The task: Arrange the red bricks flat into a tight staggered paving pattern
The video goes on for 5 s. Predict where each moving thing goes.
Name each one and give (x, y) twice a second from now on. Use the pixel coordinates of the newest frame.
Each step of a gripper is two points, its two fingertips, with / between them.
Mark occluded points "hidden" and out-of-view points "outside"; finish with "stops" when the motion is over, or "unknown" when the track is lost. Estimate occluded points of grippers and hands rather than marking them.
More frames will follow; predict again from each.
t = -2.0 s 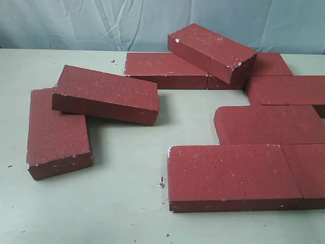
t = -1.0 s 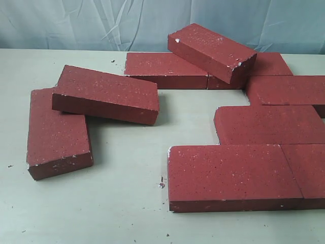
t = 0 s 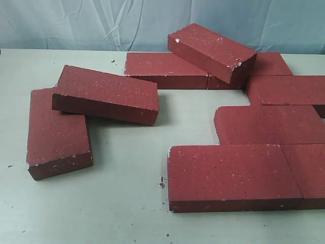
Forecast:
red brick: (106, 95) (106, 95) (106, 95) (106, 95) (106, 95) (106, 95) (114, 92) (144, 87) (145, 95) (145, 97) (145, 98)
robot's left gripper: outside (2, 71)/(2, 71) (36, 83)/(36, 83) (47, 85)/(47, 85) (52, 86)/(53, 86) (60, 83)/(60, 83) (66, 83)/(66, 83) (97, 83)/(97, 83) (98, 91)/(98, 91) (96, 90)/(96, 90) (88, 89)/(89, 89)
robot's right gripper: outside (276, 48)/(276, 48) (230, 74)/(230, 74) (194, 82)/(194, 82) (179, 93)/(179, 93) (170, 101)/(170, 101) (163, 93)/(163, 93) (195, 76)/(195, 76) (195, 83)/(195, 83) (199, 86)/(199, 86) (197, 55)/(197, 55)

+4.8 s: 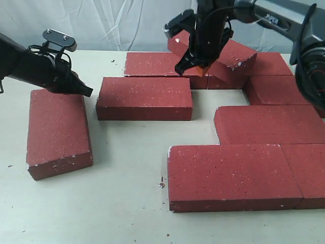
red brick: (145, 98) (145, 98) (145, 98) (151, 97) (154, 97) (155, 98) (165, 98) (173, 98) (175, 98) (178, 97) (185, 97)
robot's left gripper: (85, 88)/(85, 88) (92, 91)/(92, 92) (99, 94)/(99, 94) (106, 97)/(106, 97) (107, 95)/(107, 95) (107, 95)/(107, 95) (118, 99)/(118, 99) (127, 100)/(128, 100) (121, 104)/(121, 104) (131, 105)/(131, 105) (138, 104)/(139, 104)
robot's right gripper: (201, 74)/(201, 74) (161, 94)/(161, 94) (164, 125)/(164, 125) (171, 113)/(171, 113) (171, 112)/(171, 112) (185, 103)/(185, 103) (232, 65)/(232, 65) (231, 65)/(231, 65) (198, 108)/(198, 108) (185, 114)/(185, 114) (189, 108)/(189, 108)

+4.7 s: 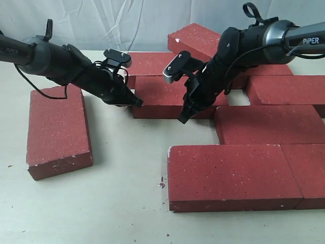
red brick: (180, 97) (189, 97) (198, 98) (207, 98) (209, 97) stops
robot's left gripper: (135, 104)/(135, 104) (142, 104)/(142, 104) (151, 104)/(151, 104) (160, 102)/(160, 102) (162, 104)/(163, 104) (165, 104)/(165, 104) (147, 98)/(147, 98) (65, 60)/(65, 60) (35, 70)/(35, 70) (45, 76)/(45, 76) (52, 89)/(52, 89)
robot's right gripper: (187, 113)/(187, 113) (195, 108)/(195, 108) (227, 77)/(227, 77) (255, 62)/(255, 62) (256, 61)/(256, 61) (256, 61)/(256, 61) (253, 59)/(253, 59) (193, 84)/(193, 84) (94, 174)/(94, 174) (78, 183)/(78, 183) (75, 167)/(75, 167)

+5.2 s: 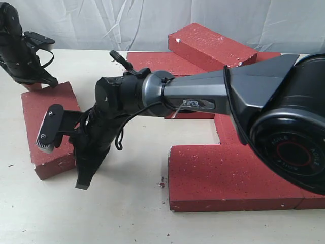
red brick: (58, 130) (67, 124) (75, 118) (84, 112) (84, 114) (81, 124) (83, 130) stops
robot's left gripper: (44, 93)/(45, 93) (31, 93)/(32, 93) (28, 112)/(28, 112) (69, 78)/(69, 78) (90, 84)/(91, 84) (92, 102)/(93, 102) (93, 89)/(93, 89) (39, 68)/(40, 68) outside outside (14, 117)/(15, 117)
robot's right gripper: (80, 164)/(80, 164) (123, 111)/(123, 111) (156, 100)/(156, 100) (188, 96)/(188, 96) (186, 92)/(186, 92) (185, 95)/(185, 95) (185, 95)/(185, 95) (181, 96)/(181, 96) (169, 94)/(169, 94) (163, 103)/(163, 103) (167, 112)/(167, 112)

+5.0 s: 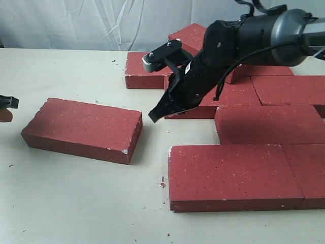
red brick: (83, 130) (83, 130) (94, 134) (98, 136) (101, 137) (105, 141) (108, 141) (110, 140) (111, 140) (111, 139) (111, 137)
robot's left gripper: (14, 117)/(15, 117) (35, 121)/(35, 121) (48, 130)/(48, 130) (49, 137)/(49, 137) (48, 131)/(48, 131) (54, 139)/(54, 139) (55, 137)/(56, 137) (62, 133)/(62, 133) (53, 132)/(53, 132) (61, 133)/(61, 133) (61, 132)/(61, 132)
robot's right gripper: (167, 112)/(167, 112) (152, 129)/(152, 129) (156, 135)/(156, 135) (165, 136)/(165, 136) (163, 132)/(163, 132) (165, 136)/(165, 136) (173, 137)/(173, 137) (161, 135)/(161, 135) (146, 183)/(146, 183) (153, 162)/(153, 162) (156, 158)/(156, 158)

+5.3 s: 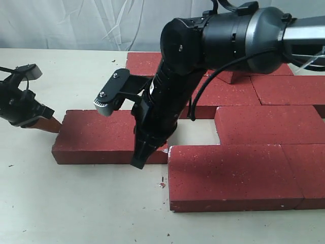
robot's left gripper: (61, 130)/(61, 130) (53, 123)/(53, 123) (28, 115)/(28, 115) (29, 119)/(29, 119) (47, 126)/(47, 126) (56, 125)/(56, 125) (60, 122)/(60, 122) (48, 124)/(48, 124) (62, 127)/(62, 127) (63, 131)/(63, 131) (64, 130)/(64, 130)
robot's right gripper: (140, 150)/(140, 150) (136, 149)/(136, 149) (130, 147)/(130, 147) (131, 148)/(131, 148) (132, 169)/(132, 169) (141, 160)/(141, 160) (148, 158)/(148, 158) (177, 120)/(177, 120) (166, 126)/(166, 126) (166, 132)/(166, 132) (171, 134)/(171, 134)

